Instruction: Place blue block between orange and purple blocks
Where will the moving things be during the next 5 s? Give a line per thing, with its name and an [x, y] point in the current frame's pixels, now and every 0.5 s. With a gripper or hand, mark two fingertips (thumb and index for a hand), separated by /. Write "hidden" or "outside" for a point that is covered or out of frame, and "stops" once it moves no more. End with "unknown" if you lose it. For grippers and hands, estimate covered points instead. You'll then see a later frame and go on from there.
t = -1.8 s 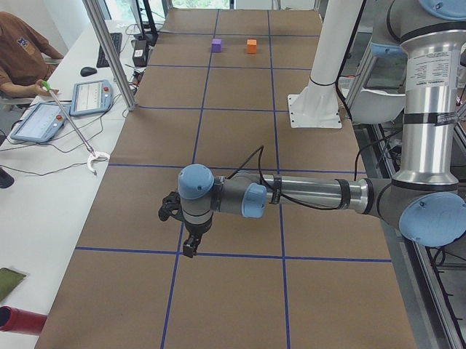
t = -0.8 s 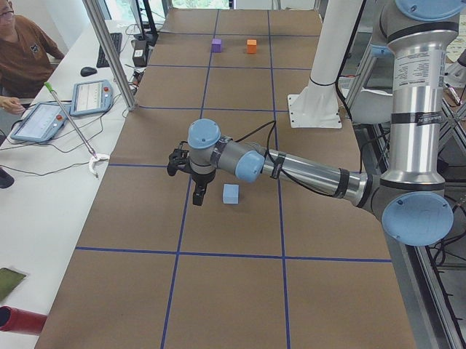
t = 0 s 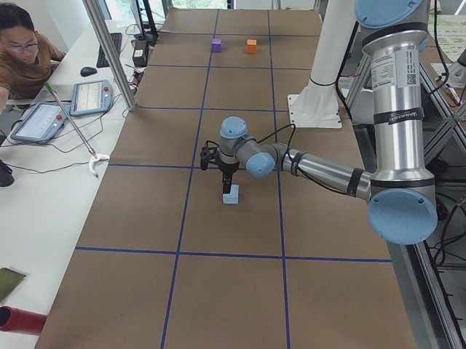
light blue block: [231, 194] [231, 194] [231, 194] [232, 188] [234, 179] [230, 159] [223, 129] [217, 102] [221, 103] stops
human hand on the left: outside outside [4, 40]/[4, 45] [17, 45]/[20, 50] [33, 51]/[41, 56] [42, 56]/[50, 62] [45, 62]/[51, 67] [48, 67]/[52, 71] [48, 69]/[52, 73] [46, 69]/[51, 72] [42, 64]/[49, 68]
robot's left gripper: [225, 193]/[226, 175] [228, 198]/[229, 180] [228, 200]/[230, 183] [230, 201]/[232, 185] [235, 186]/[235, 177] [223, 150]/[223, 141] [216, 112]/[217, 105] [216, 106]/[217, 100] [221, 107]/[223, 101] [222, 108]/[224, 98] [216, 100]/[218, 88]

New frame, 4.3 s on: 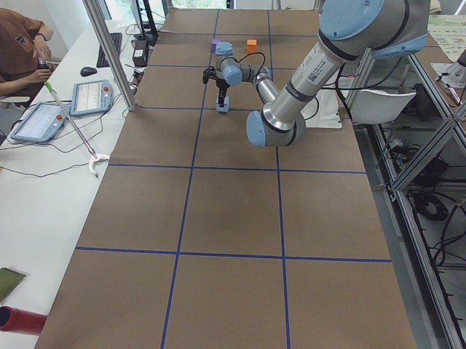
light blue block: [223, 104] [223, 105] [223, 105] hidden hidden hidden hidden hidden hidden hidden [219, 55]
human hand on the left: [47, 71]/[52, 73] [44, 66]/[50, 69] [40, 61]/[47, 65] outside outside outside outside outside outside [24, 45]/[31, 51] [46, 73]/[52, 76]
human hand on the right: [39, 56]/[47, 63] [39, 49]/[45, 56] [38, 43]/[43, 49] [37, 40]/[41, 46] [36, 43]/[40, 49] [35, 45]/[39, 52] [35, 46]/[38, 53] [34, 46]/[37, 53] [34, 47]/[37, 54] [35, 50]/[39, 56] [36, 54]/[42, 60]
robot's left gripper: [221, 107]/[223, 100] [220, 104]/[223, 93] [209, 96]/[211, 83] [200, 116]/[204, 103] [189, 154]/[197, 139] [184, 168]/[194, 153] stops
robot's right gripper: [227, 8]/[227, 4] [225, 6]/[225, 2] outside [217, 24]/[219, 16] [212, 71]/[214, 62] [214, 99]/[217, 89] [218, 105]/[220, 94] [220, 108]/[222, 97] [221, 109]/[223, 101] [219, 95]/[221, 89] [218, 55]/[220, 49]

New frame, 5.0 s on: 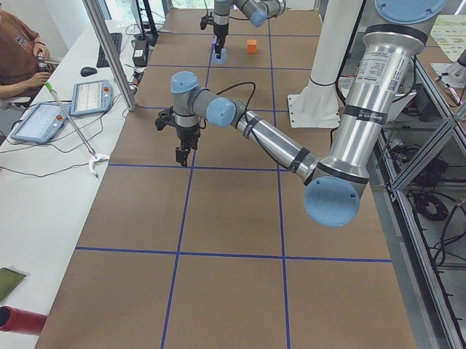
light blue block: [219, 55] [227, 38] [232, 29] [233, 33] [233, 38] [234, 44] stops
human hand on the left: [46, 73]/[52, 76] [45, 75]/[50, 78] [45, 77]/[50, 80] [45, 75]/[51, 78] [41, 64]/[47, 68] [35, 48]/[42, 53] [45, 49]/[54, 54] [55, 50]/[65, 55] [60, 51]/[70, 56] [61, 54]/[70, 59] [62, 61]/[69, 64]
human hand on the right: [36, 54]/[42, 60] [35, 57]/[41, 64] [34, 60]/[40, 67] [35, 61]/[41, 68] [32, 53]/[32, 55] [27, 39]/[20, 36] [57, 31]/[56, 29] [86, 22]/[91, 23] [105, 18]/[113, 19] [110, 18]/[118, 19] outside
robot's left gripper: [185, 166]/[194, 150] [187, 163]/[196, 147] [187, 163]/[197, 147] [187, 163]/[197, 148] [187, 164]/[196, 148] [187, 164]/[196, 148] [187, 164]/[196, 148] [187, 164]/[196, 148] [187, 163]/[196, 148] [184, 175]/[196, 159] [190, 212]/[202, 191]
robot's right gripper: [218, 56]/[220, 51] [227, 30]/[228, 25] [233, 29]/[233, 25] [233, 34]/[234, 30] [233, 40]/[233, 36] [233, 45]/[233, 41] [234, 47]/[234, 42] [233, 47]/[234, 40] [230, 40]/[231, 32] [230, 19]/[229, 13] [236, 9]/[235, 3]

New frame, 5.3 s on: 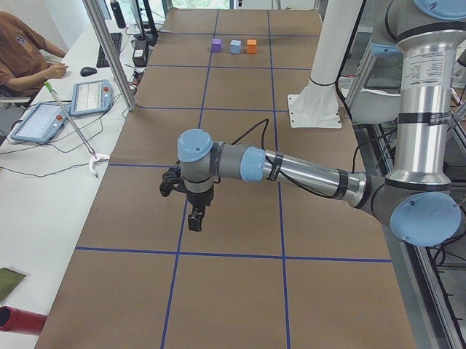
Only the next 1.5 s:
robot's left gripper: [198, 229]/[207, 206] [204, 244]/[212, 220] [208, 250]/[214, 224] [210, 252]/[216, 226]

